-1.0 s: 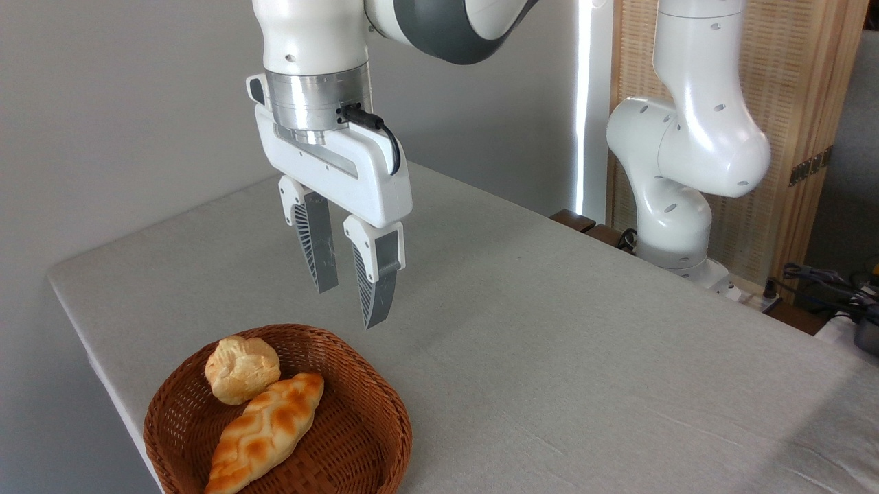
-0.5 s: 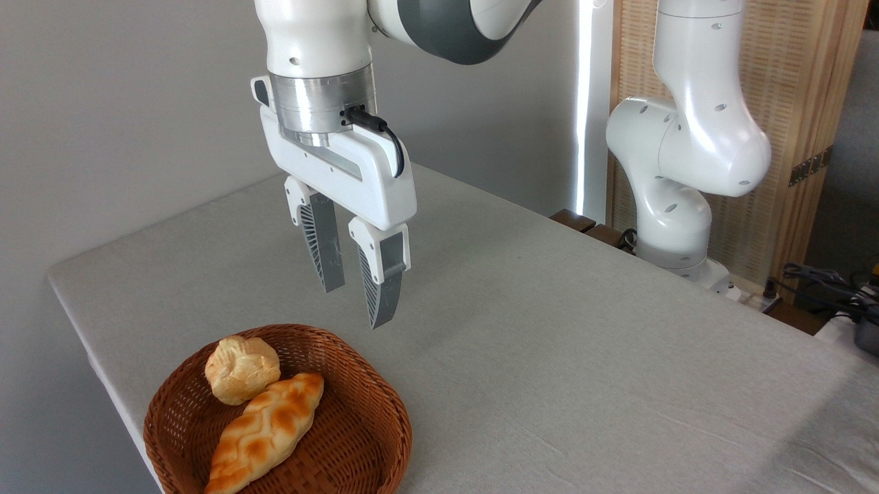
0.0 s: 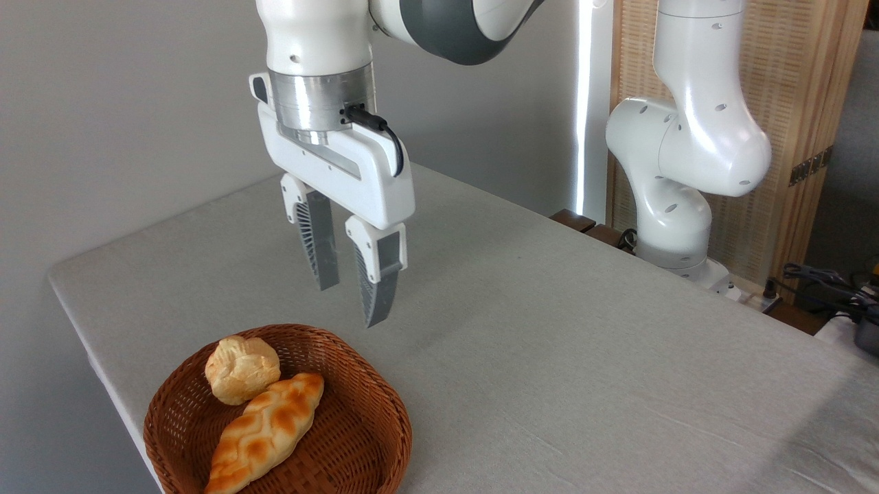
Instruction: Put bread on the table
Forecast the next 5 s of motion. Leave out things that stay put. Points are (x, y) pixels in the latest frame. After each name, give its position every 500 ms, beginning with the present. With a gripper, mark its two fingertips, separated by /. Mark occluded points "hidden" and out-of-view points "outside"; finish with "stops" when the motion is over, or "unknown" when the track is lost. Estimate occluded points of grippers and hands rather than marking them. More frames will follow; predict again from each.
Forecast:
round bread roll: (242, 369) (242, 369) (242, 369) (242, 369) (239, 371) (235, 375) (233, 352) (263, 318) (325, 304) (372, 298) (375, 308)
robot gripper: (330, 285)/(376, 322) (260, 288)/(298, 333) (222, 309)/(250, 355) (233, 333)/(258, 371) (237, 349)/(256, 378) (235, 358)/(247, 380) (233, 335)/(242, 349) (260, 301)/(272, 314) (317, 287)/(333, 301) (361, 283)/(380, 295) (361, 280)/(390, 301)

